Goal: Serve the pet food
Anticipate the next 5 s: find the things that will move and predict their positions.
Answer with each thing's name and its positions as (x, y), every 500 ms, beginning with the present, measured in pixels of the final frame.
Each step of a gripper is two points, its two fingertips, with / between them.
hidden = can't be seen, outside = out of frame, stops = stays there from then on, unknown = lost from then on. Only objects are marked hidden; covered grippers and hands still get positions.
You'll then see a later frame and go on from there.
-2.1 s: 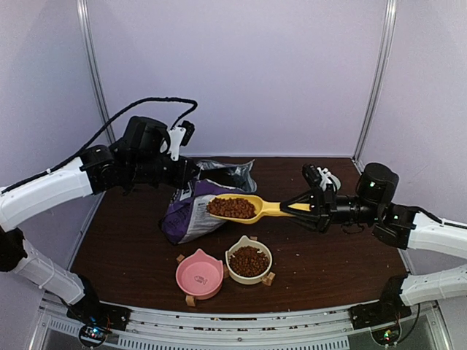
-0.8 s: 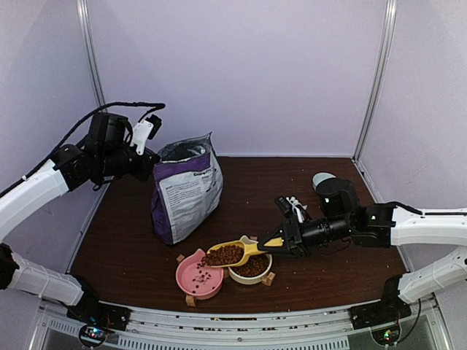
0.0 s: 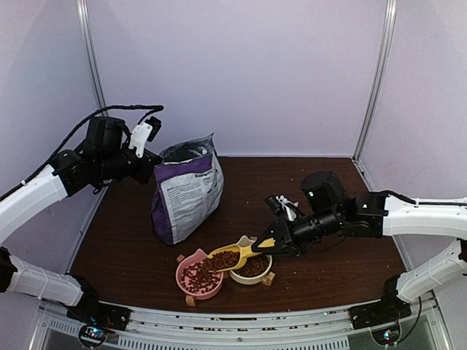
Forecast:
purple and white pet food bag: (188, 190) (188, 190) (188, 190) (188, 190) (188, 190) (195, 201) (203, 208) (206, 210) (206, 211) (203, 214) (200, 210)
yellow plastic scoop: (238, 254) (234, 254) (234, 254) (233, 248) (232, 241) (258, 194) (272, 185) (260, 192) (217, 206) (205, 216) (220, 205)
robot's left gripper: (160, 160)/(160, 161) (160, 161)/(161, 161) (160, 161)/(161, 161) (161, 161)/(161, 161) (161, 161)/(161, 161) (179, 168)/(180, 169) (209, 193)/(209, 194) (212, 194)/(212, 195) (219, 197)/(219, 197) (217, 201)/(218, 201) (205, 192)/(205, 192)
robot's right gripper: (253, 250)/(257, 252) (249, 249)/(254, 250) (248, 247)/(254, 248) (246, 244)/(252, 243) (244, 239)/(250, 238) (277, 192)/(281, 193) (296, 179)/(300, 181) (274, 191)/(280, 190) (231, 215)/(237, 213) (217, 222)/(222, 222) (227, 206)/(230, 208)

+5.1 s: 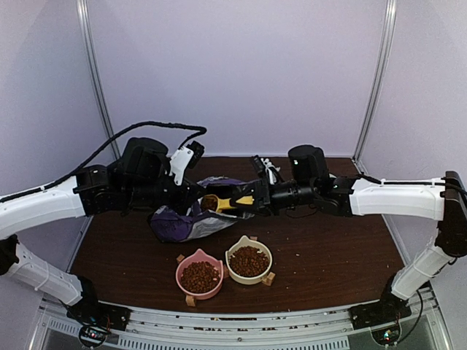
purple and white pet food bag: (200, 209) (200, 208) (199, 207) (199, 207) (196, 205) (189, 199) (183, 196) stops
yellow plastic scoop: (222, 203) (236, 200) (247, 198) (251, 194) (253, 198) (245, 226) (240, 247) (239, 251) (238, 251) (232, 251) (229, 254)
robot's left gripper: (204, 191)/(204, 191) (198, 186)/(199, 186) (197, 185)/(197, 185) (196, 185)/(197, 185) (190, 179)/(190, 179) (171, 169)/(171, 169) (162, 166)/(162, 166) stops
robot's right gripper: (231, 203)/(234, 206) (254, 197)/(256, 201) (269, 197)/(269, 202) (275, 195)/(275, 200) (280, 196)/(279, 202) (271, 226)/(271, 230) (261, 247)/(264, 250) (258, 249)/(262, 250) (255, 247)/(259, 248) (246, 246)/(251, 246) (242, 249)/(247, 248)

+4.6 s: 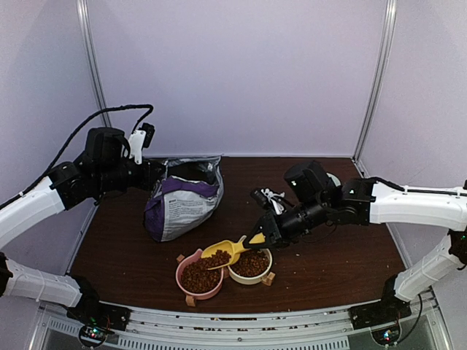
purple and white pet food bag: (183, 197) (183, 197) (184, 197) (187, 198) (190, 199) (191, 200) (195, 203) (212, 209) (221, 213) stops
yellow plastic scoop: (231, 251) (229, 255) (248, 241) (288, 210) (289, 234) (288, 247) (291, 254) stops
robot's left gripper: (163, 169)/(164, 169) (163, 169)/(163, 169) (164, 169)/(164, 169) (171, 168)/(172, 168) (180, 171)/(181, 171) (183, 172)/(183, 173) (189, 177)/(189, 178) (201, 182)/(202, 183) stops
robot's right gripper: (245, 246)/(249, 246) (242, 249)/(247, 248) (246, 245)/(252, 243) (298, 207)/(302, 208) (301, 235)/(306, 238) (301, 240)/(314, 248) (307, 216)/(326, 221) (282, 185)/(299, 175) (268, 188)/(279, 166) (275, 205)/(285, 181) (256, 204)/(260, 186)

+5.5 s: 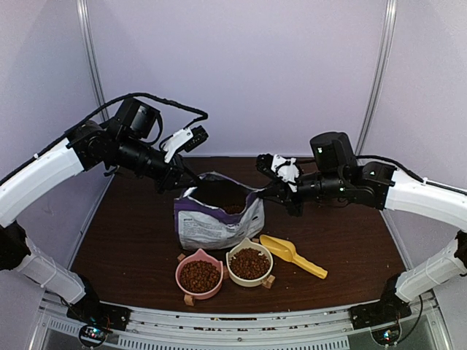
robot's left gripper: (200, 183)/(201, 183) (216, 159)/(224, 185) (246, 180)/(255, 212) (242, 195)/(245, 205) (238, 195)/(239, 196) (237, 194)/(237, 195) (236, 193)/(237, 197) (248, 189)/(251, 200) (253, 196)/(253, 196) (253, 195)/(253, 196) (260, 187)/(263, 200)
robot's right gripper: (260, 193)/(260, 193) (267, 193)/(267, 193) (272, 193)/(272, 192) (274, 191)/(274, 191) (273, 195)/(275, 190) (263, 201)/(267, 188) (262, 194)/(262, 193) (264, 196)/(264, 196) (271, 198)/(274, 193) (276, 196)/(277, 194) (276, 194)/(276, 194)

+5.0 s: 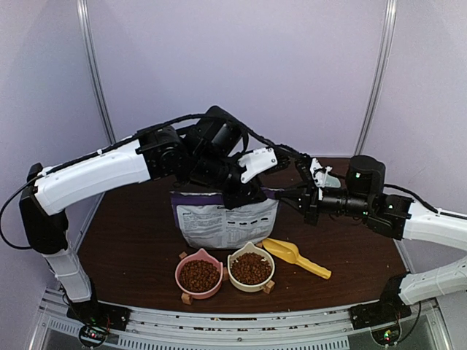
purple and white pet food bag: (225, 217) (226, 217) (227, 217) (229, 215) (232, 213) (234, 211) (237, 209) stops
robot's left gripper: (261, 188)/(264, 200) (265, 193)/(266, 195) (262, 192)/(263, 197) (251, 190)/(253, 195) (240, 188)/(242, 193) (227, 185)/(229, 189) (213, 181)/(214, 185) (197, 176)/(200, 182) (189, 172)/(194, 183) (190, 170)/(195, 184) (197, 177)/(198, 179)
robot's right gripper: (276, 194)/(276, 194) (277, 193)/(277, 193) (279, 194)/(279, 194) (280, 193)/(280, 192) (281, 192)/(281, 192) (282, 191)/(282, 190) (284, 189)/(284, 188) (286, 188)/(286, 187) stops

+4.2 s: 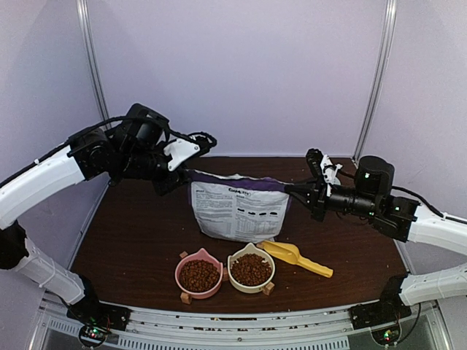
robot's left gripper: (184, 167)/(190, 181) (197, 177)/(197, 178) (202, 174)/(205, 181) (210, 176)/(212, 185) (230, 178)/(232, 187) (247, 183)/(247, 187) (255, 177)/(258, 193) (261, 184)/(263, 191) (260, 176)/(264, 199) (216, 112)/(234, 136) (120, 175)/(143, 172)
robot's right gripper: (287, 187)/(287, 187) (287, 187)/(287, 187) (287, 187)/(287, 186) (287, 187)/(287, 187) (286, 187)/(286, 187) (285, 188)/(285, 188) (281, 189)/(282, 189) (275, 190)/(275, 190) (275, 188)/(277, 185) (292, 164)/(307, 147) (332, 156)/(355, 159)

